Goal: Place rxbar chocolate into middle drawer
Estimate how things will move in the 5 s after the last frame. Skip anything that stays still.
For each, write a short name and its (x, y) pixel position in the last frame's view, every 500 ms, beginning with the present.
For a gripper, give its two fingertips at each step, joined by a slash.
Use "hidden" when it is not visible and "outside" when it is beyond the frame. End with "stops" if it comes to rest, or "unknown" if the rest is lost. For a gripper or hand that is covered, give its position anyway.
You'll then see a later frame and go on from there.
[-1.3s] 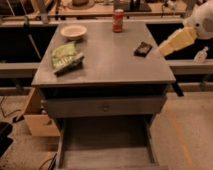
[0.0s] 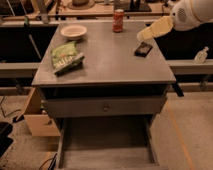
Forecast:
black chocolate RXBAR: (143, 49) (143, 49) (143, 49) (143, 49) (143, 49) (143, 49) (143, 49) (142, 49) (142, 49) (142, 47) (146, 44)
robot gripper with yellow fingers: (139, 37)/(173, 25) (131, 37)/(165, 28) (123, 39)/(162, 37) (123, 43)/(161, 44) (122, 45)/(160, 48) (122, 48)/(158, 52) (122, 51)/(157, 54) (127, 52)/(153, 54) (131, 52)/(149, 53) (135, 51)/(148, 52) (138, 47)/(151, 48)

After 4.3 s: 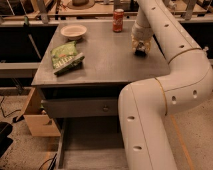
black chocolate RXBAR: (141, 48) (144, 45) (148, 42) (166, 35) (190, 33) (202, 27) hidden hidden hidden (197, 84) (175, 101)
robot gripper with yellow fingers: (134, 52)/(147, 53) (137, 48)/(150, 49) (140, 44)/(153, 46) (158, 39)/(172, 40) (181, 38)/(195, 37) (199, 34)/(211, 31) outside outside outside (199, 95)/(206, 86) (177, 113)/(184, 103)

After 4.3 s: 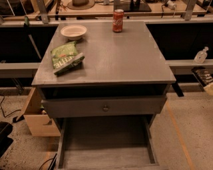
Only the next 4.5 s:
black chocolate RXBAR: (204, 78) (182, 95) (161, 113) (146, 124) (139, 124) (119, 129) (104, 135) (103, 135) (101, 138) (112, 147)
robot gripper with yellow fingers: (206, 89)/(212, 81) (184, 107)/(191, 98) (163, 125)/(170, 115) (148, 136)/(156, 126) (141, 135)/(148, 125) (122, 139)/(127, 130) (109, 144)/(113, 134) (108, 145)/(112, 135) (106, 148)/(112, 133) (105, 155)/(115, 128)

